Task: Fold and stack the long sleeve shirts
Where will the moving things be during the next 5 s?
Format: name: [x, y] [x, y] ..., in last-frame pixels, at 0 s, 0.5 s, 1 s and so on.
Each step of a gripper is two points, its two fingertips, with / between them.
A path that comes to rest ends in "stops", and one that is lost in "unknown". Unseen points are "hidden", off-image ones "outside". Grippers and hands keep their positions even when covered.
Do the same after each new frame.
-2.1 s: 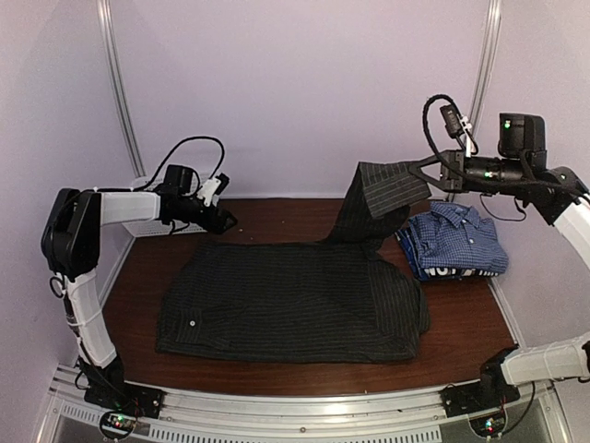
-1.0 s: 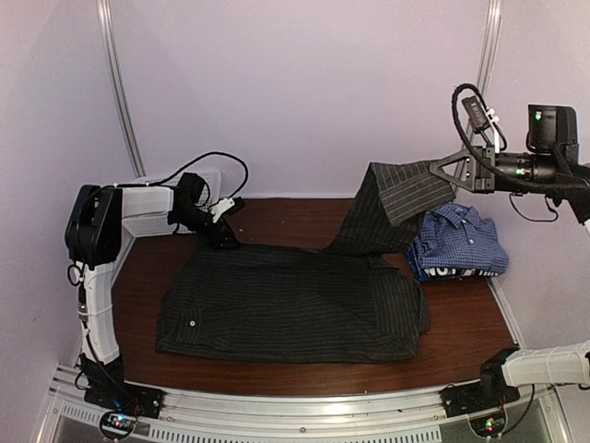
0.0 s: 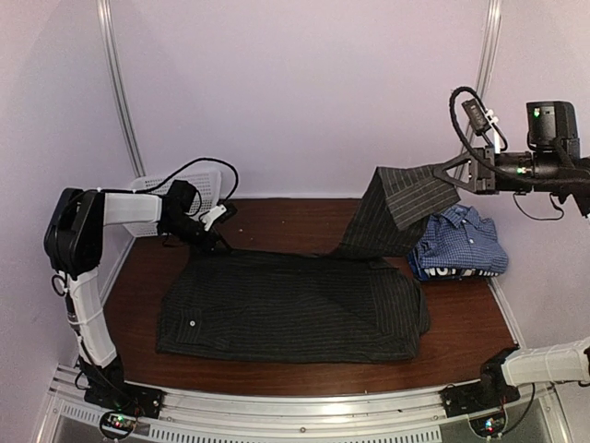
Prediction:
dark pinstriped shirt: [315, 287] [317, 292] [317, 295] [317, 296] [317, 296] [314, 299] [309, 302] [303, 306] [297, 310] stops
left gripper: [223, 252]/[218, 253] [228, 262]/[223, 263] [228, 269]/[223, 271] [225, 272]/[221, 274] [228, 277]/[224, 279] [229, 288]/[220, 291] [247, 280]/[230, 287] [267, 267]/[243, 280] [288, 255]/[256, 272] [338, 267]/[327, 285] [356, 271]/[350, 287]
right gripper: [432, 170]/[433, 174] [443, 191]/[444, 195] [445, 205]/[446, 209] [446, 211]/[447, 214] [447, 211]/[448, 215] [437, 214]/[438, 217] [417, 219]/[418, 223] [395, 225]/[396, 229] [373, 232]/[374, 235] [359, 235]/[360, 239] [355, 237]/[356, 240]

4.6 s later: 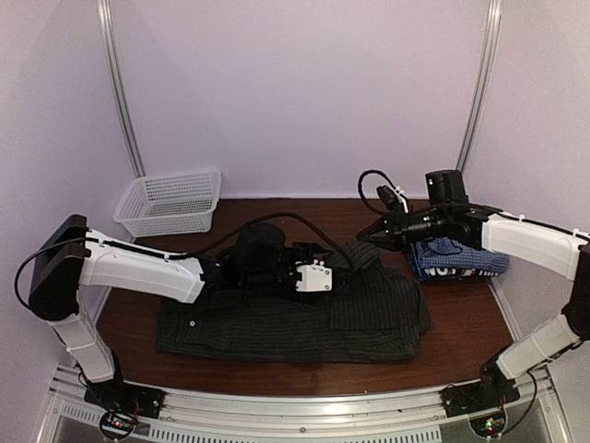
dark pinstriped shirt: [297, 311] [297, 311] [296, 312] [294, 313] [295, 312] [296, 315] [295, 314] [298, 309] [296, 308] [295, 306] [297, 297]
left gripper: [348, 268]/[343, 286] [358, 272]/[352, 287] [361, 274]/[358, 283] [359, 275]/[359, 279] [351, 261]/[349, 265] [377, 307]/[375, 313] [379, 284]/[376, 290] [356, 241]/[353, 246] [314, 235]/[313, 240] [282, 226]/[281, 231] [292, 187]/[291, 192]
right gripper: [357, 235]/[358, 239] [355, 237]/[356, 241] [360, 243]/[367, 253] [373, 243]/[389, 255] [391, 233]/[406, 243] [401, 227]/[413, 239] [399, 231]/[410, 243] [393, 240]/[405, 251] [387, 249]/[400, 259] [381, 257]/[395, 266] [379, 261]/[393, 270]

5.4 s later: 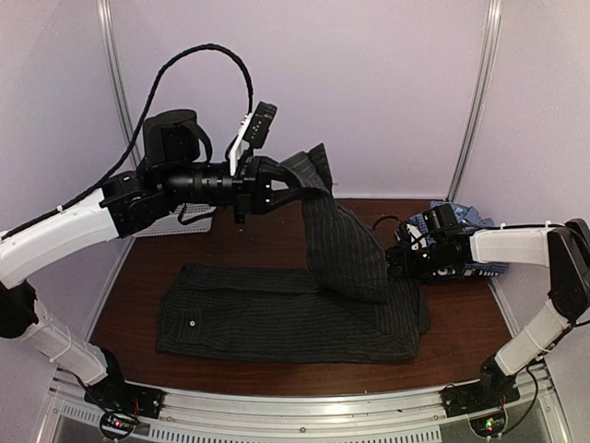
dark pinstriped shirt: [300, 295] [299, 301] [296, 309] [296, 310] [296, 306] [293, 308] [291, 310] stops
left gripper: [309, 187]/[309, 193] [316, 227]/[315, 233] [333, 269]/[331, 275] [332, 273]/[330, 278] [314, 221]/[312, 227] [275, 217]/[273, 222] [242, 230]/[240, 235] [228, 244]/[227, 249] [214, 272]/[213, 276] [218, 286]/[217, 291] [220, 270]/[219, 274]
right gripper: [383, 263]/[393, 275] [377, 266]/[390, 277] [364, 272]/[380, 282] [363, 282]/[374, 292] [373, 280]/[381, 286] [377, 277]/[385, 283] [378, 276]/[386, 281] [377, 275]/[384, 281] stops

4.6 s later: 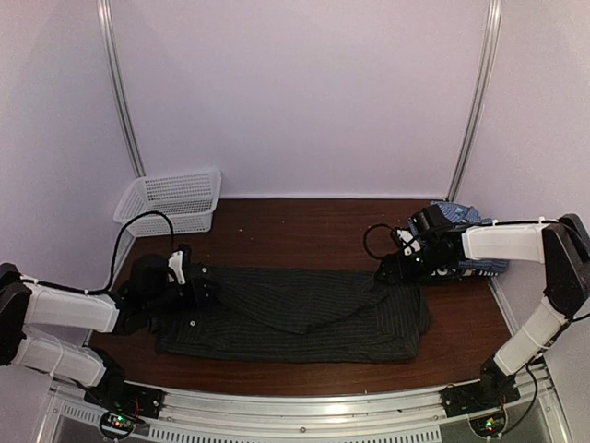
left gripper: [220, 287]/[219, 292] [219, 263]/[218, 268] [239, 238]/[238, 243] [225, 268]/[224, 273] [212, 281]/[211, 285] [206, 276]/[206, 281] [206, 276]/[206, 280] [206, 273]/[206, 278] [209, 253]/[208, 258] [213, 239]/[212, 244] [201, 258]/[200, 263]

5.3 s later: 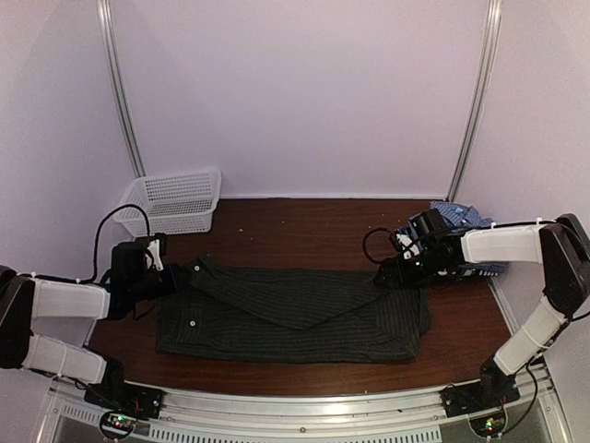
dark pinstriped shirt: [292, 314] [292, 314] [292, 314] [289, 310] [282, 301] [275, 292] [274, 291] [275, 292] [282, 292] [298, 292] [309, 292]
left gripper: [192, 273]/[191, 278] [190, 285]/[189, 292] [188, 272]/[185, 284] [193, 263]/[188, 278] [208, 275]/[202, 287] [222, 288]/[217, 297] [232, 297]/[226, 307] [237, 306]/[231, 314] [256, 317]/[250, 326] [286, 326]/[279, 335] [305, 323]/[288, 336]
right gripper: [373, 281]/[381, 287] [374, 281]/[381, 287] [374, 283]/[382, 288] [365, 276]/[373, 281] [349, 255]/[356, 261] [333, 234]/[339, 240] [341, 234]/[352, 242] [344, 262]/[354, 267] [339, 248]/[347, 254] [336, 229]/[344, 236] [348, 227]/[358, 237]

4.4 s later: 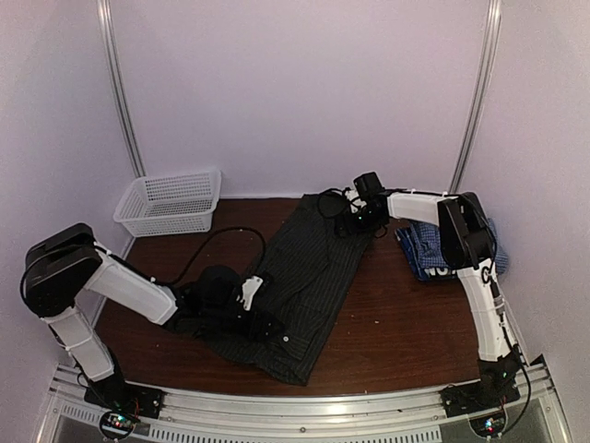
dark pinstriped shirt: [297, 292] [308, 292] [319, 292] [319, 292] [319, 292] [319, 292] [319, 291] [324, 290] [325, 289] stops
left gripper: [284, 327]/[277, 335] [302, 323]/[287, 335] [320, 319]/[297, 336] [275, 284]/[251, 307] [257, 293]/[231, 314] [258, 311]/[230, 329] [262, 335]/[232, 352] [266, 360]/[242, 372] [267, 359]/[253, 367] [266, 341]/[257, 348] [266, 323]/[262, 329]
right gripper: [335, 230]/[342, 236] [347, 227]/[356, 237] [358, 224]/[369, 237] [332, 308]/[351, 325] [328, 372]/[354, 389] [338, 378]/[362, 393] [343, 374]/[365, 388] [362, 372]/[372, 378] [369, 362]/[376, 367] [369, 348]/[375, 353] [369, 334]/[374, 339]

